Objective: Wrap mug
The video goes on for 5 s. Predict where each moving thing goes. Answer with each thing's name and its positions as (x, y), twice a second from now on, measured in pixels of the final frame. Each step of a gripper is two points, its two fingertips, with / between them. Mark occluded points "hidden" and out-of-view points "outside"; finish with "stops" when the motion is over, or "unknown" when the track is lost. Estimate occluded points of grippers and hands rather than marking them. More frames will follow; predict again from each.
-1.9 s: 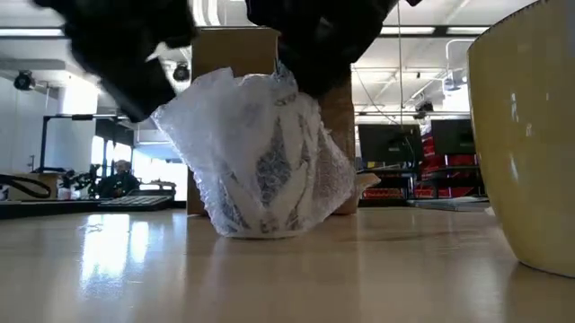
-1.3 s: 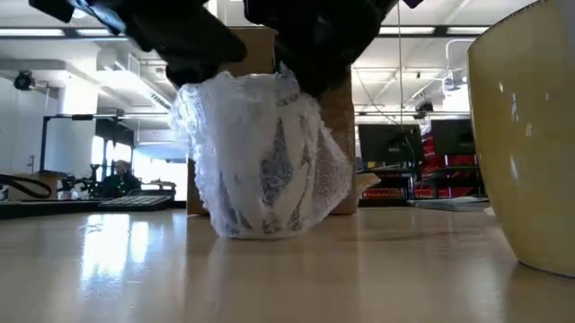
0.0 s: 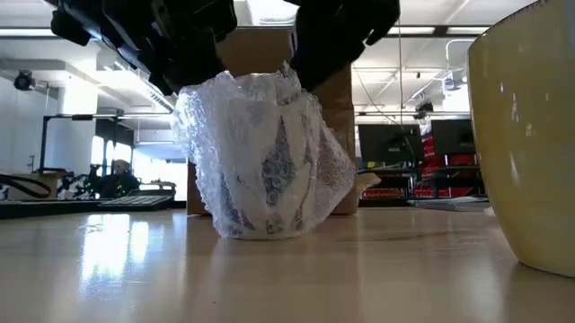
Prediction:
blue and white patterned mug: (265, 157) (251, 157) (261, 156) (261, 156) (259, 155) (263, 154) (267, 153) (281, 150) (283, 152) (284, 158) (284, 158)
small bubble wrap sheet: (261, 153) (243, 153) (256, 153) (252, 151) (246, 149) (253, 146) (253, 144) (274, 146) (272, 147) (274, 153) (276, 153)
left gripper: (226, 88)/(199, 100) (217, 90)/(180, 102) (226, 86)/(196, 100) (218, 86)/(187, 102) (216, 84)/(185, 102) (223, 72)/(187, 89) (223, 72)/(175, 86) (224, 86)/(190, 104) (219, 83)/(183, 99) (191, 82)/(151, 92) (192, 109)/(153, 134)
right gripper: (302, 95)/(291, 88) (293, 104)/(270, 90) (305, 99)/(280, 90) (338, 110)/(340, 93) (305, 97)/(301, 88) (316, 99)/(304, 88) (322, 100)/(305, 88) (306, 87)/(292, 78) (302, 94)/(281, 85) (305, 104)/(279, 95) (305, 104)/(279, 95)

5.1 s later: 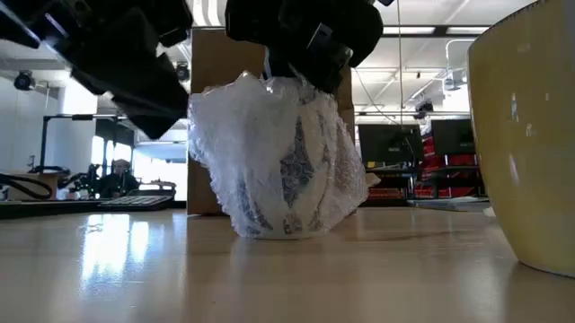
small bubble wrap sheet: (276, 153) (274, 153) (272, 153) (275, 153) (278, 154) (279, 156) (277, 156) (275, 155) (277, 156) (285, 157) (291, 156)
left gripper: (192, 112)/(154, 138) (233, 63)/(182, 96) (227, 61)/(176, 91) (209, 86)/(164, 103) (199, 107)/(161, 117) (223, 96)/(180, 116) (227, 91)/(184, 117) (232, 87)/(188, 118) (233, 80)/(187, 113) (226, 67)/(172, 95) (226, 97)/(174, 113)
right gripper: (305, 104)/(279, 95) (295, 99)/(272, 89) (286, 94)/(266, 83) (300, 100)/(274, 90) (301, 104)/(275, 95) (293, 103)/(267, 94) (282, 99)/(259, 89) (270, 96)/(252, 84) (273, 95)/(255, 83) (307, 101)/(283, 90) (316, 104)/(291, 93)

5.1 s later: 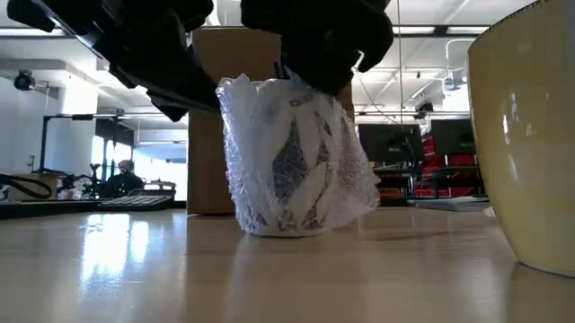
brown cardboard box: (271, 121) (271, 121) (271, 121) (271, 121) (271, 121) (267, 121) (263, 121) stops
left gripper: (226, 109)/(175, 121) (232, 108)/(177, 119) (237, 106)/(179, 118) (215, 80)/(164, 102) (194, 55)/(150, 85) stops
right gripper: (316, 104)/(291, 93) (300, 43)/(341, 39) (295, 170)/(293, 117) outside outside (287, 52)/(302, 46) (298, 39)/(311, 31) (383, 52)/(385, 43) (521, 108)/(503, 99) outside outside

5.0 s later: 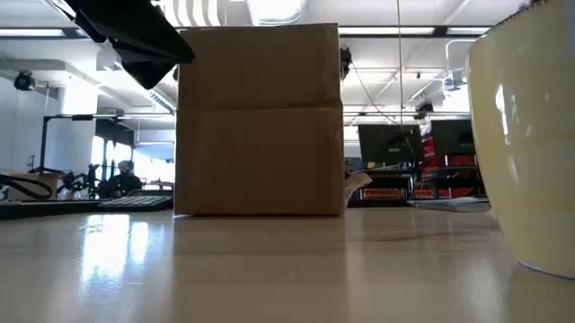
large bubble wrap sheet: hidden (521, 161) (368, 126) (301, 135) (274, 150) (274, 159) (273, 170) (270, 188) (271, 197) (272, 200) (274, 202)
left gripper: (194, 59)/(148, 89) (197, 53)/(150, 85) (180, 22)/(142, 57) (133, 118)/(108, 119) (68, 179)/(71, 160) (60, 177)/(82, 152) (59, 174)/(81, 149) (30, 188)/(52, 164) (32, 187)/(52, 162) (55, 176)/(71, 148) (78, 165)/(90, 134)
right gripper: outside (508, 76)/(512, 63) (279, 63)/(289, 59) (173, 86)/(187, 82) (229, 74)/(226, 62) (390, 96)/(365, 79) (479, 120)/(442, 107) (522, 118)/(476, 114) (546, 120)/(492, 124) (559, 127)/(495, 137) (571, 133)/(498, 150)

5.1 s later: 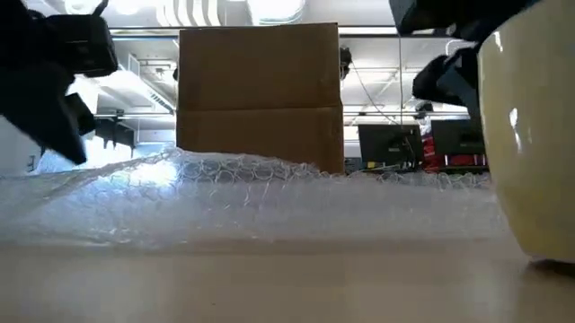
yellow and white striped mug: (551, 131) (525, 49) (334, 100) (321, 124) (309, 148) (304, 157) stops
large bubble wrap sheet: (274, 203) (274, 205) (274, 205) (274, 207) (274, 209) (274, 210) (280, 201) (296, 179) (302, 168) (293, 174) (285, 180)
left gripper: (83, 163)/(93, 131) (155, 145)/(146, 112) (164, 151)/(153, 115) (162, 151)/(152, 116) (160, 151)/(152, 116) (159, 151)/(152, 117) (172, 144)/(155, 121) (197, 137)/(158, 138) (221, 127)/(170, 143) (246, 112)/(194, 131) (272, 96)/(218, 119)
right gripper: (573, 135)/(499, 153) (557, 40)/(481, 49) (346, 63)/(316, 58) (378, 75)/(353, 77) (410, 87)/(390, 96) (522, 151)/(499, 148) (543, 168)/(527, 157) (465, 100)/(448, 90) (407, 61)/(389, 52) (379, 68)/(363, 59) (351, 75)/(336, 67)

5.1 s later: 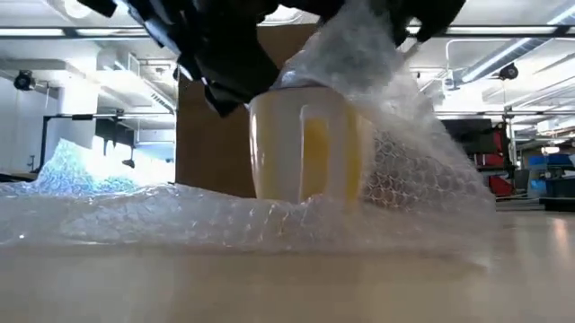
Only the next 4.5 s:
yellow and white striped mug: (307, 157) (307, 157) (303, 155) (297, 155) (286, 158) (282, 157) (285, 153) (289, 156) (287, 156) (282, 154)
large bubble wrap sheet: (283, 181) (287, 181) (277, 183) (267, 183) (258, 180) (255, 179) (254, 182) (252, 187) (238, 192) (220, 197)
left gripper: (277, 93)/(223, 117) (282, 100)/(232, 118) (290, 68)/(227, 92) (282, 63)/(225, 86) (252, 100)/(225, 114) (242, 104)/(220, 114) (249, 100)/(225, 113) (273, 30)/(223, 79) (265, 52)/(220, 93) (247, 100)/(218, 122)
right gripper: (346, 76)/(331, 68) (364, 56)/(352, 48) (360, 76)/(348, 66) (345, 84)/(334, 73) (315, 75)/(303, 66) (363, 65)/(342, 40) (337, 83)/(322, 69) (335, 95)/(322, 84) (327, 97)/(311, 86) (314, 97)/(296, 88)

